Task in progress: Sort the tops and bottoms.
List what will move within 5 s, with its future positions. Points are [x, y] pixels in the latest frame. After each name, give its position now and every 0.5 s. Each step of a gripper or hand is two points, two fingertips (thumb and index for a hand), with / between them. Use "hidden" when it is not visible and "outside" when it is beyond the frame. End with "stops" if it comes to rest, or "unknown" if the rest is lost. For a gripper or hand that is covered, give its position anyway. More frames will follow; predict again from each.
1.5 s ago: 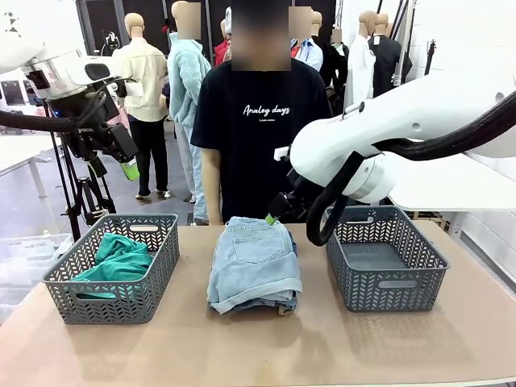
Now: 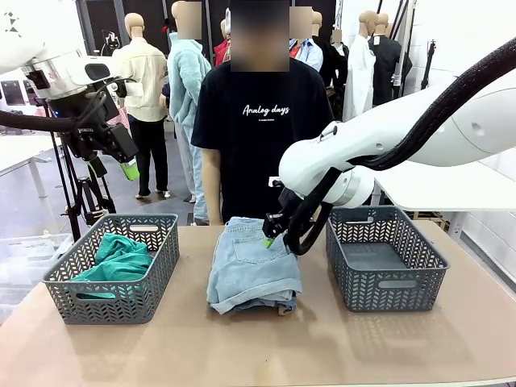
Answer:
light blue denim shorts: [255, 265] [266, 243] [276, 220] [284, 201] [290, 183] [296, 165] stops
robot's right gripper: [282, 247]/[265, 246] [275, 250]/[272, 250] [278, 203]/[276, 203] [290, 152]/[288, 152] [289, 165]/[287, 165] [304, 115]/[301, 115] stops

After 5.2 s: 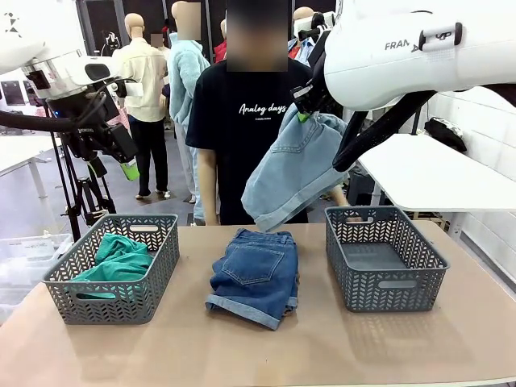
light blue denim shorts: [298, 165] [298, 165] [298, 165] [298, 165] [298, 165] [339, 129] [372, 188] [385, 219] [384, 232] [383, 246] [380, 251]
human hand: [347, 221]/[355, 231] [354, 197]/[363, 209] [361, 174]/[370, 188] [368, 163]/[377, 181] [370, 166]/[378, 185] [372, 169]/[380, 188] [345, 181]/[350, 196] outside outside outside outside
robot's right gripper: [304, 117]/[302, 117] [304, 117]/[302, 117] [304, 117]/[302, 117] [304, 117]/[302, 117] [304, 117]/[302, 118] [358, 76]/[356, 76] [398, 143]/[395, 144] [397, 156]/[394, 156] [403, 175]/[401, 175] [377, 218]/[375, 218] [363, 235]/[361, 235]

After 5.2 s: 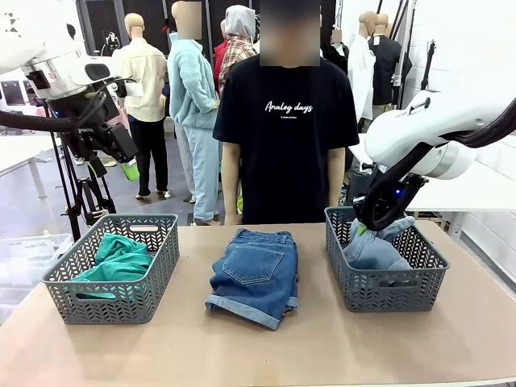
robot's right gripper: [363, 235]/[361, 235] [368, 229]/[357, 227] [389, 215]/[359, 212] [390, 215]/[356, 211] [390, 215]/[356, 211] [390, 215]/[356, 210] [392, 209]/[359, 211] [394, 180]/[367, 186] [386, 184]/[362, 189] stops

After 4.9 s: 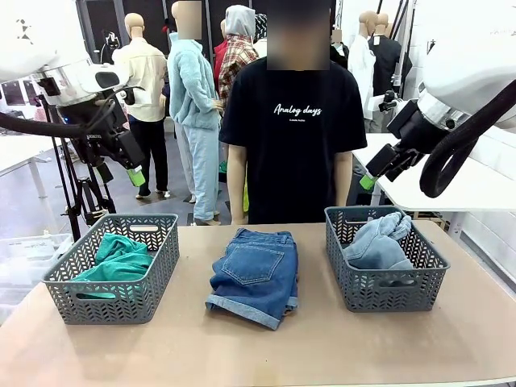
dark blue denim shorts: [255, 277] [255, 277] [255, 277] [255, 277] [255, 277] [255, 277] [255, 277] [255, 278] [255, 279] [256, 280] [255, 264]
robot's left gripper: [139, 184]/[111, 181] [163, 193]/[137, 188] [224, 228]/[201, 219] [250, 248]/[228, 236] [251, 249]/[229, 237] [264, 255]/[244, 238] [261, 268]/[243, 249] [259, 274]/[242, 255] [256, 273]/[245, 261] [252, 269]/[249, 266] [248, 233]/[247, 232]

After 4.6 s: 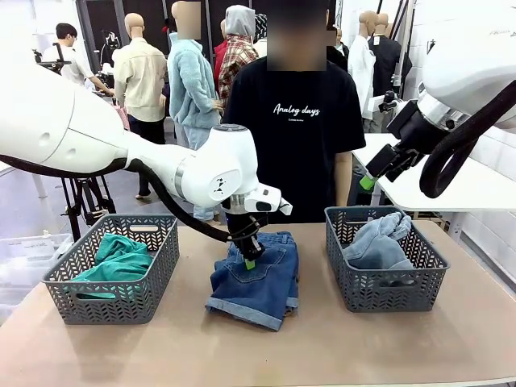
dark blue denim shorts: [256, 280] [255, 261] [253, 242] [252, 223] [241, 165] [249, 160] [247, 161] stops
human hand: outside outside outside outside outside outside outside outside [355, 226]/[362, 237] [383, 202]/[392, 216] [385, 162]/[395, 179]
robot's left gripper: [251, 267]/[249, 265] [246, 217]/[245, 217] [248, 179]/[247, 179] [247, 179]/[246, 178] [243, 113]/[241, 112] [244, 119]/[243, 118] stops

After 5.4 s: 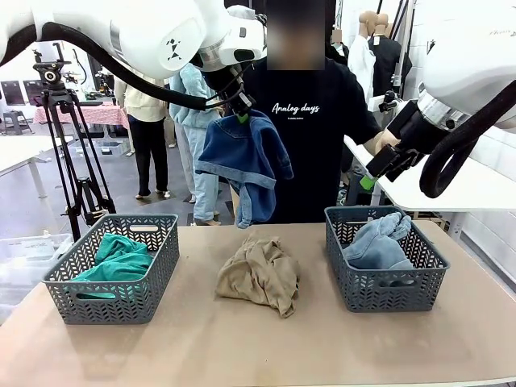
dark blue denim shorts: [245, 162] [245, 162] [245, 162] [245, 162] [262, 152] [317, 151] [320, 146] [336, 174] [371, 205] [385, 204] [377, 227]
human hand: [377, 157]/[385, 177] [373, 158]/[381, 179] [372, 160]/[380, 180] [373, 162]/[381, 181] [374, 162]/[381, 181] [381, 166]/[389, 185] [353, 191]/[357, 201] outside outside outside outside
robot's left gripper: [244, 119]/[243, 118] [244, 119]/[243, 118] [244, 118]/[243, 117] [244, 118]/[243, 117] [262, 107]/[261, 106] [320, 103]/[318, 102] [317, 95]/[315, 94] [337, 123]/[336, 123] [378, 153]/[377, 152] [391, 145]/[389, 145] [378, 182]/[377, 181]
robot's right gripper: [389, 180]/[364, 186] [389, 180]/[364, 186] [401, 171]/[376, 178] [465, 152]/[434, 158] [473, 155]/[441, 160] stops

